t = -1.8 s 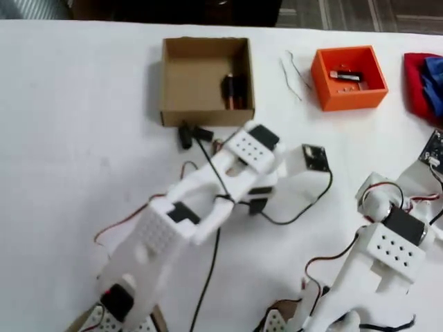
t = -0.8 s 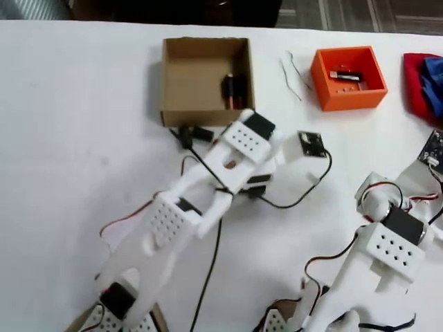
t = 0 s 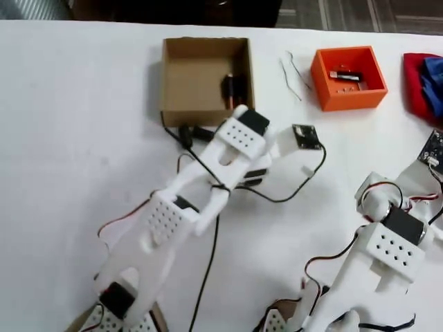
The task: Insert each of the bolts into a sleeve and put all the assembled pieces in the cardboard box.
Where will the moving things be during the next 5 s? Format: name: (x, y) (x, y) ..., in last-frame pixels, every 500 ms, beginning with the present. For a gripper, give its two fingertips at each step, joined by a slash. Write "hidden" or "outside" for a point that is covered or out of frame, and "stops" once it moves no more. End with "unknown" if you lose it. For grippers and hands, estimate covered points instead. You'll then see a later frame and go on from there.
copper bolt: hidden hidden hidden hidden (132, 97) (146, 77) (160, 56) (207, 53) (252, 60) (258, 67) (256, 77)
black sleeve: hidden hidden hidden hidden (324, 141) (290, 134) (256, 127) (245, 123) (246, 122) hidden hidden
left gripper: (234, 173)/(240, 183) (234, 172)/(239, 181) (217, 138)/(224, 145) (188, 107)/(196, 113) (126, 93)/(137, 97) (139, 71)/(153, 75) (151, 49)/(168, 52) (198, 45)/(215, 50) (244, 53)/(261, 59) (251, 60)/(267, 66) (250, 71)/(265, 77)
right gripper: (364, 192)/(374, 199) (364, 192)/(374, 199) (371, 174)/(383, 179) (366, 157)/(380, 159) (316, 142)/(333, 141) (281, 134)/(300, 130) (247, 126)/(267, 119) (235, 122)/(255, 114) (237, 121)/(256, 113) (238, 120)/(258, 113) (241, 120)/(260, 112)

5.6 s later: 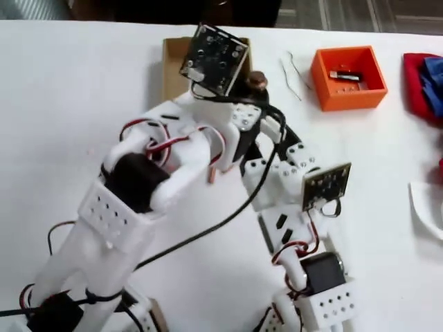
copper bolt: (255, 89) (254, 92) (255, 101) (250, 106) (251, 65) (233, 41) (218, 55) (215, 67) (214, 74) (213, 81) (215, 88)
black sleeve: hidden hidden (255, 117) (250, 118) (251, 76) hidden hidden hidden hidden hidden hidden
left gripper: (248, 84)/(263, 89) (247, 88)/(262, 94) (248, 97)/(262, 104) (226, 68)/(251, 82) (138, 98)/(170, 110) (100, 155)/(127, 160) (113, 174)/(135, 179) (116, 177)/(137, 182) stops
right gripper: (244, 119)/(263, 112) (245, 119)/(264, 112) (245, 118)/(265, 111) (241, 118)/(260, 112) (242, 75)/(261, 72) (226, 48)/(241, 46) (211, 60)/(225, 57) (208, 71)/(223, 68) (208, 78)/(222, 75) (207, 84)/(222, 81) (208, 87)/(223, 84)

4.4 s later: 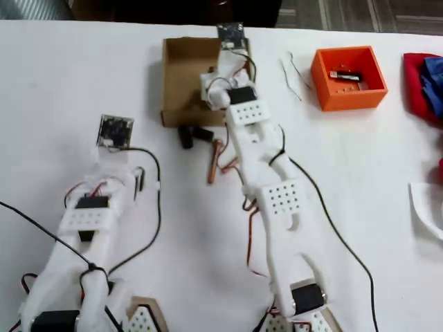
copper bolt: (213, 80) (214, 86) (217, 92) (219, 95) (219, 95) hidden hidden (219, 95) stops
left gripper: (116, 177)/(137, 182) (116, 177)/(137, 182) (116, 177)/(137, 182) (116, 177)/(137, 182) (102, 181)/(123, 182) (76, 188)/(99, 183) stops
right gripper: (207, 83)/(221, 80) (208, 89)/(222, 86) (207, 80)/(227, 75) (203, 74)/(227, 68) (189, 89)/(213, 81) (175, 121)/(197, 112) (174, 135)/(195, 125) (175, 141)/(194, 131) (175, 142)/(195, 132) (172, 163)/(190, 153) (175, 168)/(194, 157)

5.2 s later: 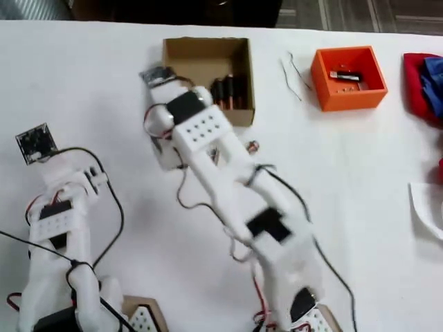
black sleeve: hidden hidden hidden hidden hidden hidden (288, 117) (392, 101) (431, 99) (429, 103) (426, 105)
left gripper: (73, 190)/(96, 183) (73, 190)/(96, 183) (73, 190)/(96, 183) (73, 190)/(96, 183) (73, 190)/(96, 183) (77, 177)/(101, 173) (111, 161)/(134, 162) (188, 144)/(208, 154) (220, 139)/(237, 152) (226, 144)/(242, 157) (233, 147)/(249, 160)
right gripper: (179, 163)/(199, 153) (179, 159)/(198, 149) (179, 156)/(198, 146) (177, 146)/(195, 137) (180, 143)/(194, 136) (215, 133)/(228, 128) (280, 118)/(296, 115) (380, 96)/(400, 101) (417, 92)/(440, 100) (415, 95)/(440, 103) (412, 98)/(437, 105)

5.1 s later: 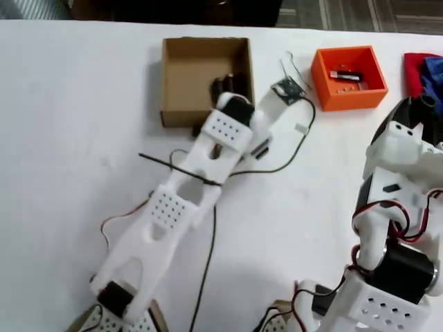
copper bolt: hidden hidden hidden hidden hidden (213, 72) (109, 111) (157, 54) (209, 55) (248, 71) (265, 79)
black sleeve: (425, 106) (424, 107) (424, 107) (423, 109) (418, 124) (380, 136) (276, 121) (251, 132) (251, 133) hidden hidden
left gripper: (234, 147)/(250, 160) (235, 149)/(248, 162) (237, 151)/(246, 160) (238, 144)/(244, 151) (237, 104)/(244, 111) (204, 66)/(221, 73) (90, 96)/(113, 105) (139, 35)/(159, 40) (196, 43)/(214, 46) (240, 59)/(257, 65) (260, 66)/(276, 73)
right gripper: (412, 99)/(436, 106) (411, 100)/(435, 107) (411, 100)/(435, 107) (410, 102)/(434, 110) (405, 116)/(428, 124) (368, 131)/(388, 137) (266, 120)/(286, 118) (240, 131)/(261, 122) (240, 131)/(261, 123) (242, 131)/(263, 123) (245, 130)/(265, 123)

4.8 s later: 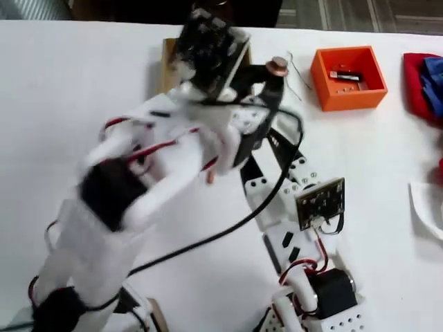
copper bolt: (271, 81) (255, 76) (276, 75) (279, 80) (280, 84) (276, 86) (283, 95) (282, 98) (252, 68) (221, 38) (201, 68)
black sleeve: hidden (260, 131) hidden hidden hidden (274, 111) (280, 107) (279, 107) hidden hidden hidden
left gripper: (267, 69)/(282, 77) (249, 60)/(267, 68) (273, 62)/(289, 68) (274, 68)/(289, 75) (275, 74)/(290, 80) (270, 77)/(285, 84) (260, 82)/(291, 105) (230, 50)/(269, 76) (164, 110)/(197, 126) (98, 170)/(126, 175) (106, 184)/(131, 189)
right gripper: (243, 130)/(264, 122) (247, 129)/(268, 124) (248, 128)/(269, 122) (250, 127)/(270, 121) (259, 115)/(279, 110) (264, 105)/(284, 100) (269, 101)/(293, 98) (268, 99)/(293, 98) (241, 72)/(261, 70) (215, 45)/(230, 41) (196, 75)/(210, 71)

